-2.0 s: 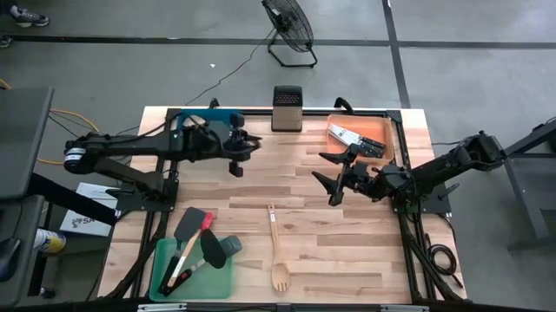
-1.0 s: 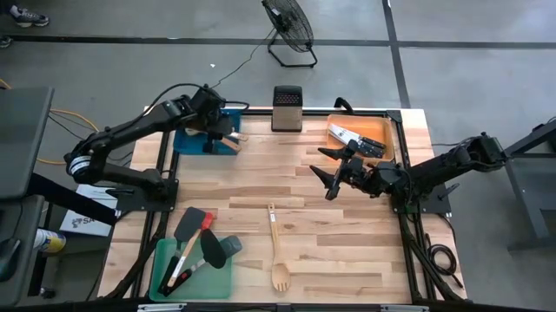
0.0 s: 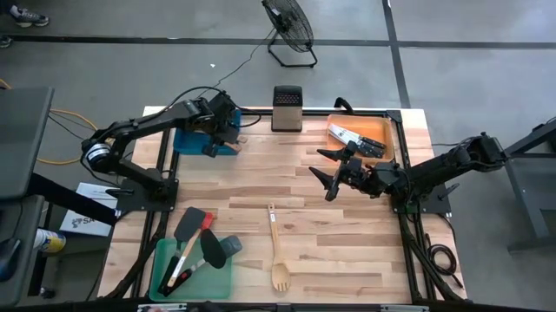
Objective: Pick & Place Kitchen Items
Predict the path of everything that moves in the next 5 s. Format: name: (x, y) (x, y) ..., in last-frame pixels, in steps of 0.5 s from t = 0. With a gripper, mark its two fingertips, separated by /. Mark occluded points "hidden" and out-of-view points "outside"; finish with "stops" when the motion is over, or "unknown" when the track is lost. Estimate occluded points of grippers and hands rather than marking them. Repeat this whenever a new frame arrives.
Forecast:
robot's left gripper: (231, 136)/(229, 140) (232, 135)/(229, 141) (235, 134)/(234, 141) (252, 161)/(248, 167) (267, 189)/(261, 194) (275, 209)/(263, 216) (281, 214)/(270, 218) (278, 215)/(269, 218) (269, 215)/(259, 219) (262, 220)/(252, 224) (263, 219)/(253, 224)
robot's right gripper: (309, 166)/(316, 151) (309, 166)/(317, 150) (309, 166)/(316, 151) (308, 169)/(315, 153) (310, 169)/(317, 154) (310, 174)/(316, 158) (310, 180)/(315, 164) (311, 184)/(316, 168) stops

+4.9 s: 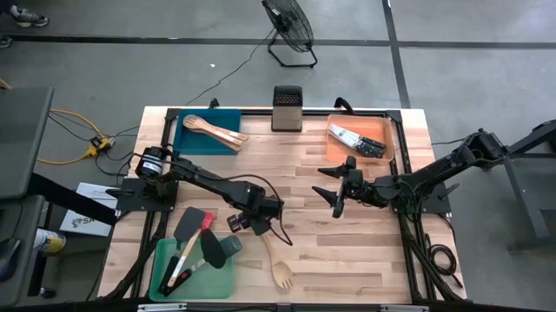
wooden fork: (272, 251) (272, 251) (271, 251) (275, 242) (277, 207) (281, 193) (285, 184) (290, 176) (292, 175) (323, 171) (330, 172)
robot's left gripper: (263, 219)/(254, 224) (262, 219)/(253, 224) (258, 221)/(254, 223) (258, 216)/(255, 218) (260, 191)/(256, 194) (268, 168)/(265, 171) (267, 157)/(265, 161) (267, 157)/(265, 161) (267, 158)/(265, 161) (266, 161)/(266, 161) (265, 164)/(265, 164)
robot's right gripper: (312, 186)/(317, 171) (312, 186)/(317, 171) (312, 187)/(317, 171) (313, 190)/(317, 174) (312, 193)/(316, 177) (300, 198)/(307, 180) (286, 197)/(294, 181) (289, 185)/(296, 171) (293, 180)/(297, 172) (294, 180)/(294, 180) (307, 173)/(307, 173)

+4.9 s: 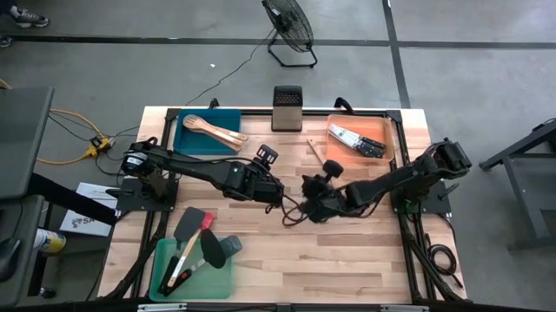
wooden fork: (330, 172) (330, 172) (330, 172) (330, 172) (330, 172) (330, 173) (329, 175) (327, 180) (317, 174) (319, 164) (318, 175)
robot's left gripper: (265, 161)/(265, 162) (262, 171)/(262, 171) (256, 171)/(256, 171) (255, 170)/(255, 170) (256, 171)/(256, 171) (255, 171)/(255, 171) (255, 172)/(255, 172) (253, 173)/(253, 173) (254, 174)/(254, 174) (272, 175)/(272, 175) (297, 172)/(295, 184)
robot's right gripper: (302, 175)/(302, 175) (327, 174)/(327, 174) (332, 176)/(339, 172) (328, 172)/(336, 167) (326, 171)/(335, 166) (323, 175)/(332, 170) (327, 178)/(330, 177) (324, 183)/(326, 181) (317, 181)/(320, 179) (320, 171)/(322, 168) (322, 179)/(324, 175)

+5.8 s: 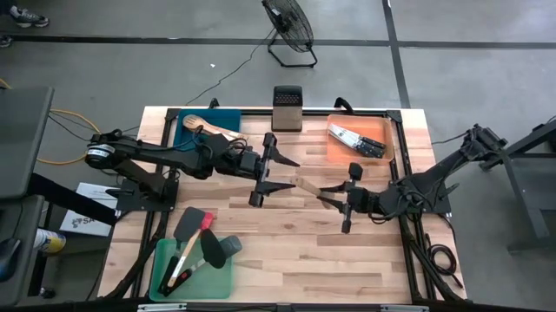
wooden fork: (316, 193) (308, 189) (307, 189) (301, 187) (280, 172) (248, 154) (217, 135) (210, 131) stops
robot's left gripper: (300, 167)/(296, 186) (298, 174)/(292, 193) (297, 179)/(294, 187) (297, 179)/(294, 187) (288, 170)/(286, 178) (261, 148)/(260, 155) (240, 124)/(239, 130) (230, 120)/(229, 125) (226, 126)/(225, 131) (226, 122)/(223, 132) (217, 142)/(217, 142)
robot's right gripper: (318, 195)/(319, 190) (310, 192)/(311, 187) (310, 192)/(311, 188) (312, 203)/(315, 185) (320, 196)/(327, 176) (319, 188)/(326, 170) (313, 180)/(321, 163) (310, 175)/(317, 158) (307, 175)/(313, 159) (307, 177)/(313, 160) (309, 179)/(315, 163)

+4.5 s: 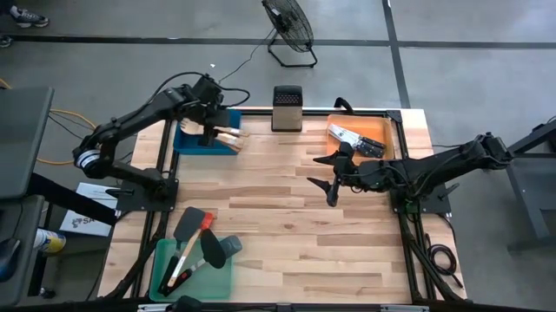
robot's left gripper: (226, 122)/(223, 132) (217, 142)/(217, 142) (205, 187)/(205, 187) (189, 230)/(189, 230) (187, 259)/(187, 259) (187, 262)/(187, 262) (184, 257)/(184, 257) (184, 264)/(184, 264) (187, 265)/(187, 265) (178, 265)/(178, 265) (172, 266)/(172, 266)
robot's right gripper: (307, 177)/(313, 160) (309, 179)/(315, 163) (310, 180)/(316, 165) (311, 182)/(317, 168) (311, 184)/(317, 169) (311, 184)/(317, 169) (311, 184)/(317, 169) (311, 188)/(316, 173) stops

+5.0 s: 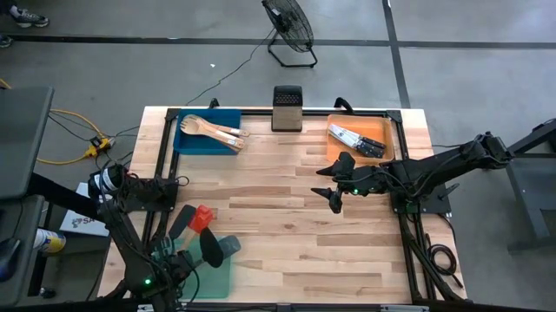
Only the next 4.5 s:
red spatula with wooden handle: (189, 237) (190, 240) (191, 241) (191, 238) (190, 236) (190, 236) (190, 236) (192, 234) (199, 229) (205, 223)
robot's left gripper: (172, 266)/(172, 266) (178, 274)/(178, 274) (175, 272)/(175, 272) (177, 272)/(177, 272) (185, 268)/(185, 268) (181, 250)/(184, 256) (164, 243)/(172, 257) (157, 244)/(165, 257) (159, 245)/(161, 248) (170, 239)/(172, 242)
robot's right gripper: (311, 188)/(316, 173) (311, 188)/(316, 173) (311, 188)/(316, 173) (311, 188)/(316, 173) (299, 201)/(300, 185) (298, 202)/(300, 185) (299, 204)/(300, 187) stops

